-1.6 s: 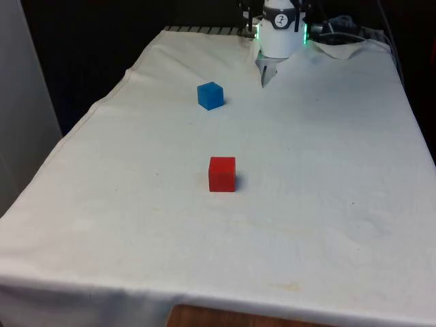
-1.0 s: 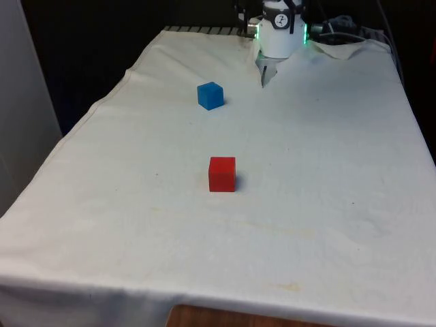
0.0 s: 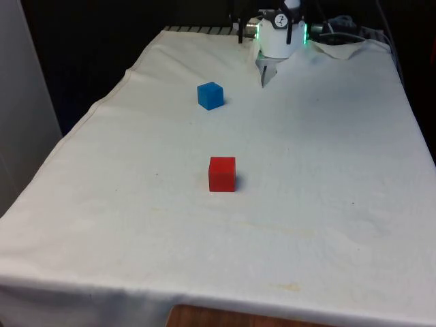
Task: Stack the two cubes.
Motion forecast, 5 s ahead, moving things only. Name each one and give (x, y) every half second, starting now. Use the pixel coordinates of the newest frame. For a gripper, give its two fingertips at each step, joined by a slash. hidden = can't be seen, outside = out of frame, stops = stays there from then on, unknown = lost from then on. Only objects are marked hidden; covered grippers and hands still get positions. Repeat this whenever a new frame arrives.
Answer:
black two-finger gripper: (240, 43)/(288, 44) (236, 51)/(286, 53) (232, 60)/(283, 62) (227, 71)/(280, 73) (219, 82)/(273, 84) (208, 93)/(264, 95) (205, 111)/(261, 110) (205, 119)/(260, 118) (206, 125)/(260, 124) (207, 137)/(259, 136) (207, 150)/(258, 148)

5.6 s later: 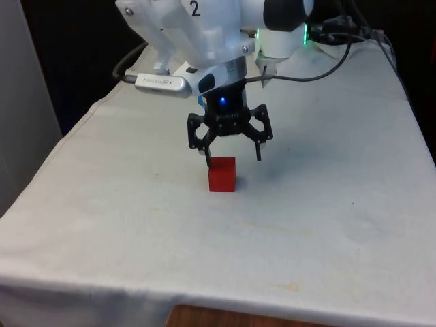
red cube: (222, 174) (221, 173) (221, 172) (223, 173) (223, 173) (223, 173) (223, 173) (223, 173) (223, 173) (220, 168) (215, 147)
black two-finger gripper: (209, 166)/(259, 161) (208, 168)/(256, 164) (206, 164)/(254, 159) (206, 159)/(256, 153) (204, 163)/(253, 158) (201, 165)/(250, 162) (200, 171)/(248, 168) (202, 177)/(247, 175) (203, 178)/(241, 176) (206, 175)/(235, 174) (201, 154)/(231, 152)

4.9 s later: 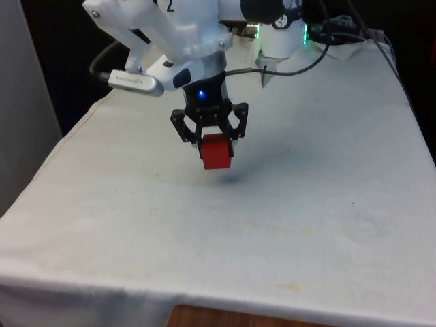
red cube: (216, 151) (213, 133) (212, 118) (213, 104) (217, 102) (219, 99) (221, 84) (219, 72) (211, 64) (209, 58) (211, 54)
black two-finger gripper: (202, 159)/(232, 157) (199, 140)/(230, 138) (197, 126)/(229, 123) (198, 111)/(230, 108) (202, 110)/(233, 107) (205, 107)/(235, 104) (207, 92)/(236, 89) (206, 79)/(234, 77) (198, 71)/(225, 68) (196, 64)/(222, 62) (200, 61)/(224, 58)

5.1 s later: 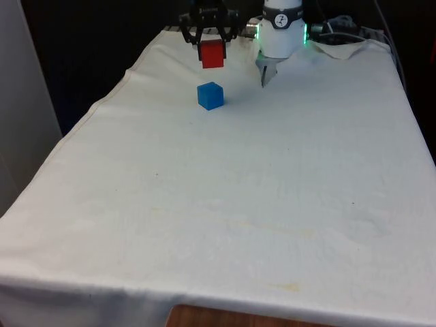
red cube: (212, 54) (216, 52) (216, 56) (213, 65) (209, 71) (206, 77) stops
black two-finger gripper: (200, 61)/(225, 58) (203, 59)/(228, 56) (205, 63)/(228, 60) (200, 70)/(226, 67) (194, 74)/(224, 72) (187, 77)/(223, 76) (184, 74)/(223, 72) (183, 67)/(223, 65) (188, 67)/(228, 65) (195, 68)/(238, 67) (204, 72)/(249, 71)

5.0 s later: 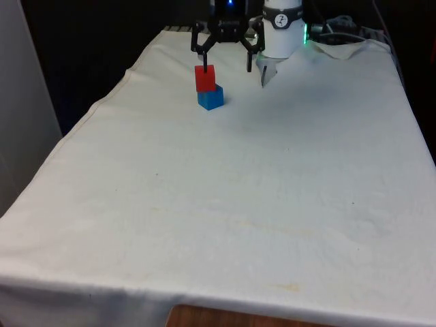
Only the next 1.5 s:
black two-finger gripper: (205, 72)/(249, 72) (211, 74)/(256, 74) (215, 77)/(261, 79) (219, 80)/(267, 82)

